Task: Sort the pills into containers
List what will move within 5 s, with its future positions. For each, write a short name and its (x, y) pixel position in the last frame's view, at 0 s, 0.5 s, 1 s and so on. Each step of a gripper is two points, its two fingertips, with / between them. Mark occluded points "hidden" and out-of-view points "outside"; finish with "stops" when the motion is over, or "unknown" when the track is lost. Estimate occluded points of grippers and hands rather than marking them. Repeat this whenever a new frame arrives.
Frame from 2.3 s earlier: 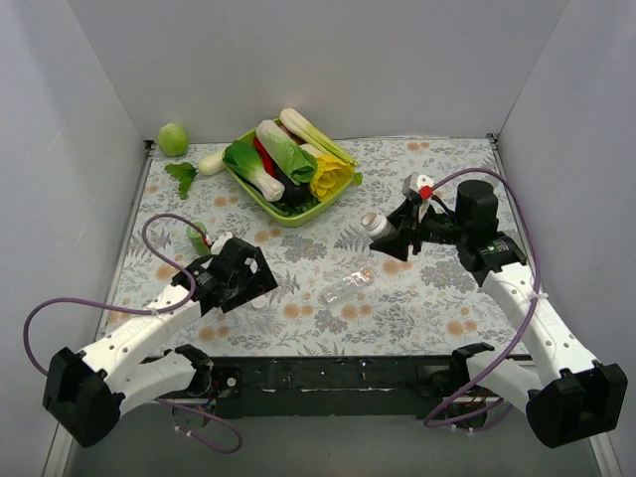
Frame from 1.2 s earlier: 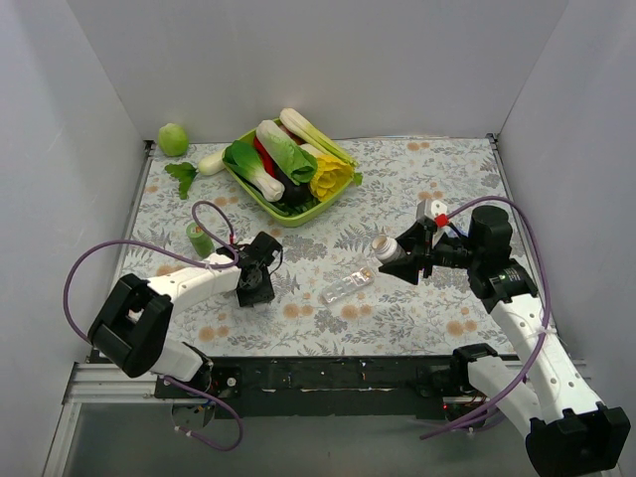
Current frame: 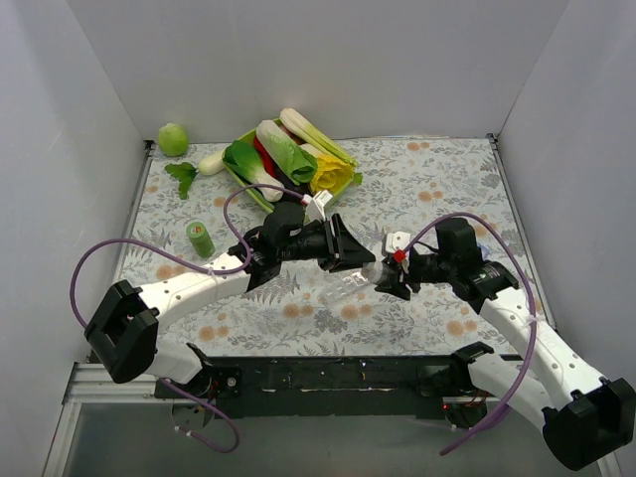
white bottle cap: hidden (368, 267) (368, 269) (369, 271) (370, 272) (372, 274) (371, 274) (371, 276) (373, 280) (373, 279) hidden
robot's left gripper: (368, 263)/(374, 258) (363, 268)/(371, 263) (364, 271)/(372, 266) (362, 274)/(371, 270) (365, 273)/(373, 268) (368, 275)/(376, 270) (366, 273)/(375, 269) (365, 278)/(375, 276) (368, 280)/(376, 281) (368, 273)/(376, 278) (362, 274)/(382, 283)
robot's right gripper: (374, 287)/(377, 266) (378, 287)/(381, 265) (377, 288)/(380, 267) (377, 290)/(380, 269) (377, 291)/(380, 270) (379, 293)/(382, 272) (377, 292)/(380, 272) (376, 298)/(378, 278) (375, 302)/(376, 284) (373, 298)/(373, 282) (372, 293)/(371, 275)

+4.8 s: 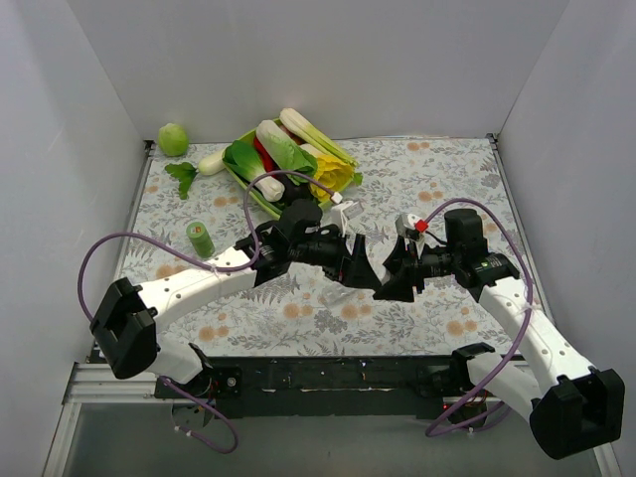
robot's left gripper: (365, 277)/(381, 285) (352, 265)/(370, 277) (354, 267)/(376, 270) (361, 269)/(379, 271) (356, 273)/(373, 275) (336, 284)/(357, 289) (362, 263)/(382, 265) (366, 268)/(381, 268) (369, 274)/(376, 280) (358, 262)/(370, 290) (348, 264)/(370, 263)

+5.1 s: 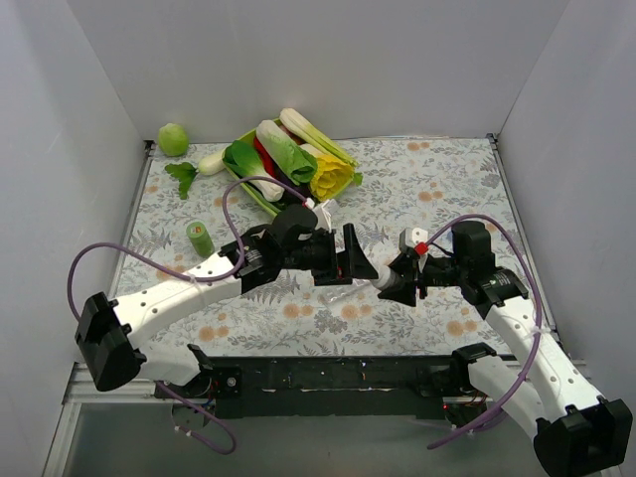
white pill bottle: (389, 280) (389, 280) (389, 284) (390, 297) stops
white bottle cap: (377, 275) (377, 275) (377, 276) hidden (375, 288) stops
robot's left gripper: (352, 280)/(377, 273) (363, 279)/(383, 269) (374, 279)/(385, 277) (374, 278)/(385, 301) (350, 272)/(372, 270) (362, 290)/(385, 280) (371, 288)/(383, 285) (371, 284)/(385, 308) (330, 267)/(348, 283) (336, 289)/(355, 277) (364, 287)/(385, 273)
robot's right gripper: (377, 293)/(379, 273) (377, 292)/(380, 271) (378, 296)/(380, 276) (375, 311)/(373, 292) (376, 306)/(376, 285) stops

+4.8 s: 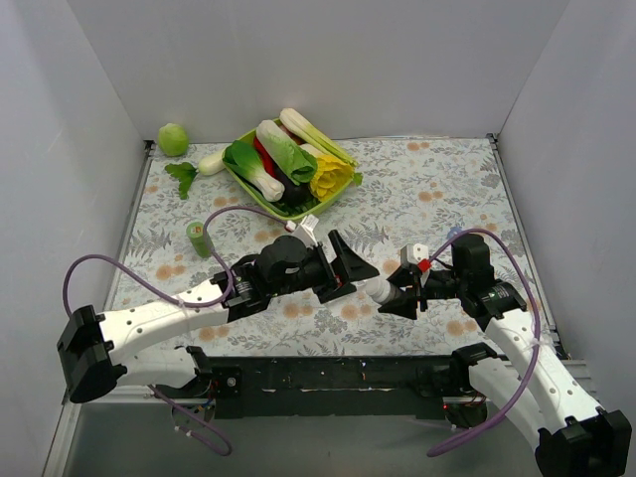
robot's left gripper: (356, 287)/(378, 270) (369, 289)/(382, 282) (373, 289)/(383, 291) (357, 273)/(382, 295) (361, 291)/(383, 298) (369, 290)/(388, 296) (372, 292)/(382, 298) (355, 275)/(375, 304) (359, 290)/(383, 295) (373, 289)/(388, 291) (371, 292)/(384, 295)

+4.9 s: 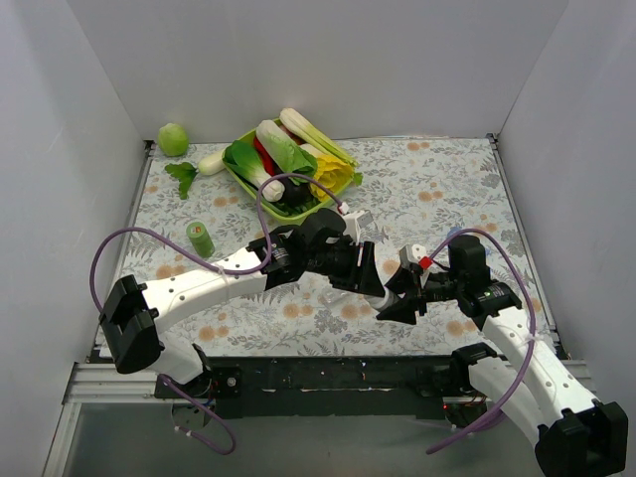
white pill bottle: (386, 299) (386, 299) (380, 305) (316, 285) (259, 274) (226, 270) (226, 269) (226, 268) (226, 268) hidden (225, 266)
white bottle cap: (375, 293) (375, 293) (368, 299) hidden hidden hidden (222, 258) (222, 258) (222, 258) hidden (222, 258)
robot's left gripper: (372, 291)/(385, 294) (372, 292)/(384, 295) (367, 297)/(378, 299) (322, 290)/(335, 290) (233, 266)/(247, 261) (215, 269)/(229, 263) (214, 265)/(233, 256) (213, 260)/(246, 245) (229, 247)/(260, 237) (271, 257)/(290, 272) (310, 281)/(320, 315)
robot's right gripper: (376, 314)/(374, 294) (375, 314)/(374, 294) (376, 318)/(374, 287) (378, 317)/(377, 282) (381, 311)/(383, 276) (382, 309)/(386, 274) (382, 309)/(386, 275) (383, 306)/(386, 273) (387, 291)/(391, 256) (386, 287)/(390, 251) (383, 281)/(384, 251)

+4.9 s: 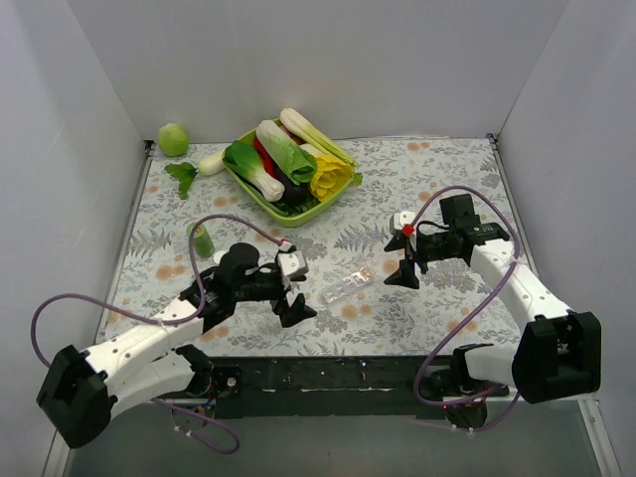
clear plastic pill container: (347, 285) (347, 285) (350, 286) (354, 287) (355, 288) (353, 286) (351, 285) (350, 285) (349, 285) (349, 284) (360, 279)
robot's left gripper: (306, 279)/(317, 313) (326, 279)/(333, 312) (336, 285)/(341, 302) (337, 287)/(340, 300) (337, 287)/(341, 301) (341, 286)/(345, 299) (341, 286)/(346, 299) (342, 286)/(347, 298) (342, 285)/(347, 298) (342, 285)/(347, 297) (336, 279)/(348, 301)
robot's right gripper: (383, 281)/(384, 250) (382, 281)/(382, 252) (380, 283)/(380, 254) (368, 271)/(373, 255) (366, 267)/(372, 258) (369, 270)/(372, 262) (376, 280)/(378, 277) (378, 270)/(378, 270) (378, 273)/(378, 273) (378, 277)/(378, 277) (400, 245)/(400, 244)

